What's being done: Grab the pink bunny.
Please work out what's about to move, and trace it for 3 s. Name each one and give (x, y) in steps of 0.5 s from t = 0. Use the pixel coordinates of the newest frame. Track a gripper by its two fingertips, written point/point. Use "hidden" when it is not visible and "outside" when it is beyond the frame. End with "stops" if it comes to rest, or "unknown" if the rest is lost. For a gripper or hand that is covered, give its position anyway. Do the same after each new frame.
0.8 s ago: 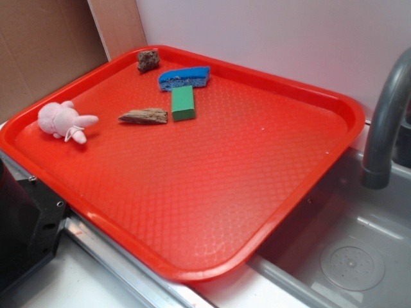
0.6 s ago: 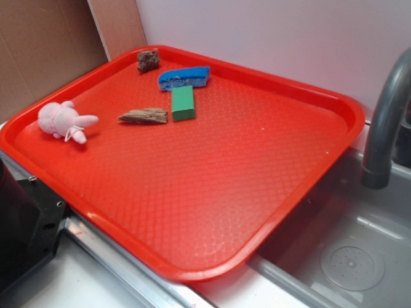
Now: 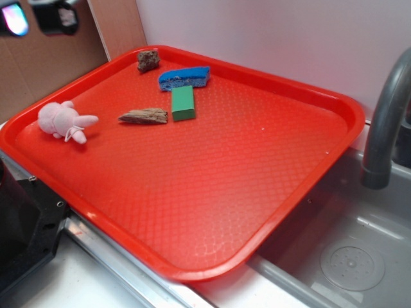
pink plush bunny: (64, 121) (64, 121) (64, 121) (64, 121) (61, 124) (61, 101) (62, 59)
robot's right gripper: (28, 40)/(71, 38) (43, 73)/(89, 53) outside/(45, 99) (43, 109)/(88, 91) (53, 130)/(98, 116) (47, 134)/(84, 125) (58, 83)/(89, 81)

